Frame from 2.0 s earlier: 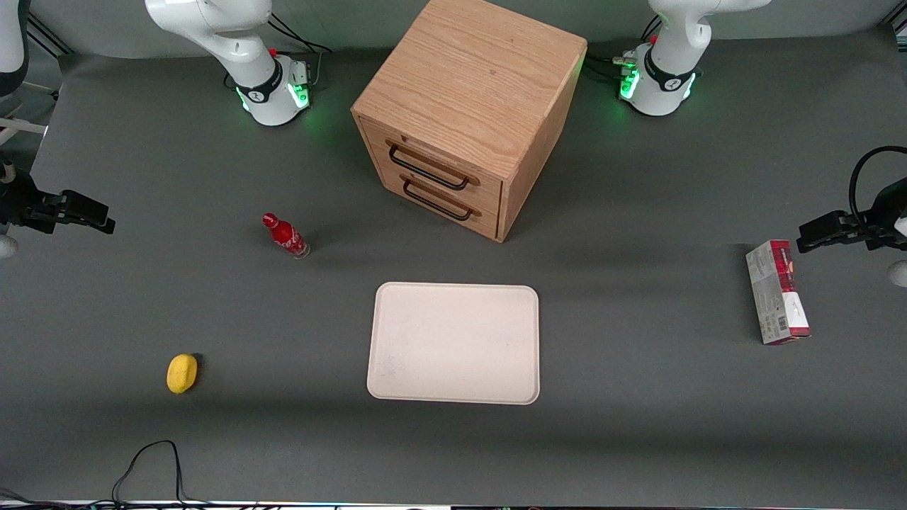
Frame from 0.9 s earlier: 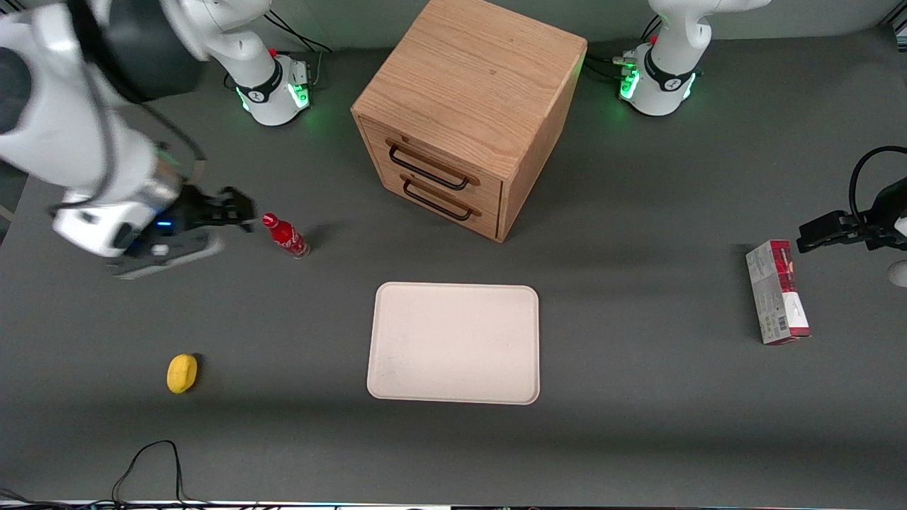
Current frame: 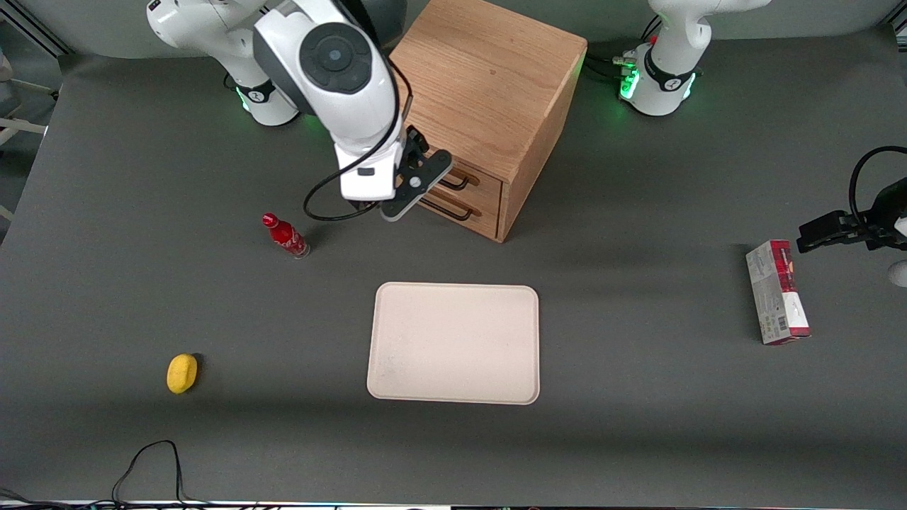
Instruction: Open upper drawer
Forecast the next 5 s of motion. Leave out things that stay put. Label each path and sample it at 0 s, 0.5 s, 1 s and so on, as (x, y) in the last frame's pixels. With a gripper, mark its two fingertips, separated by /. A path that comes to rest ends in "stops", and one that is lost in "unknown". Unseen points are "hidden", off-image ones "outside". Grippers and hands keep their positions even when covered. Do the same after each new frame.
gripper: (377, 199)/(413, 165) (392, 198)/(421, 160) (399, 205)/(424, 165) (399, 209)/(422, 171) (399, 214)/(422, 177) (399, 215)/(421, 178) (399, 217)/(421, 179) (398, 215)/(420, 176) (399, 208)/(418, 168) (400, 208)/(417, 167) (403, 217)/(421, 178)

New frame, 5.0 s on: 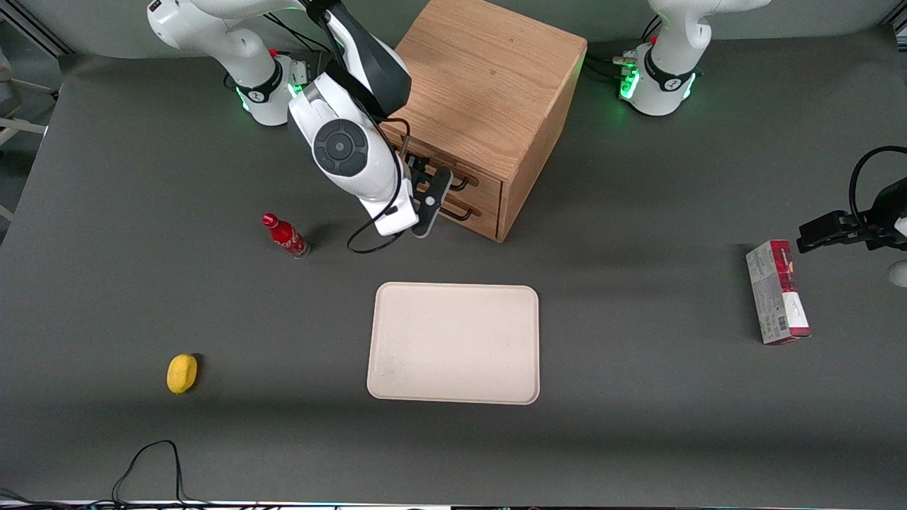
wooden upper drawer with black handle: (459, 119) (459, 119) (459, 119) (457, 124) (450, 136) (440, 152) (428, 173) (417, 192) (408, 207) stops
gripper: (403, 217)/(421, 178) (401, 212)/(419, 171) (409, 204)/(426, 163) (410, 212)/(427, 172) (395, 232)/(416, 194) (386, 248)/(408, 209) (368, 269)/(392, 232) (351, 287)/(377, 250) (334, 301)/(362, 266) (327, 309)/(357, 272) (242, 296)/(289, 266)

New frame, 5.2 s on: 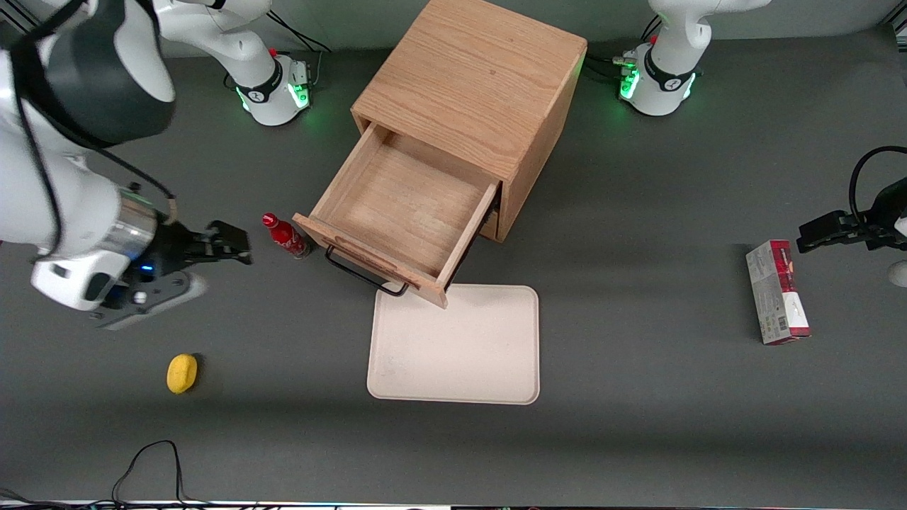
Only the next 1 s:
gripper: (190, 278)/(243, 257) (86, 266)/(145, 259) (61, 242)/(114, 239)

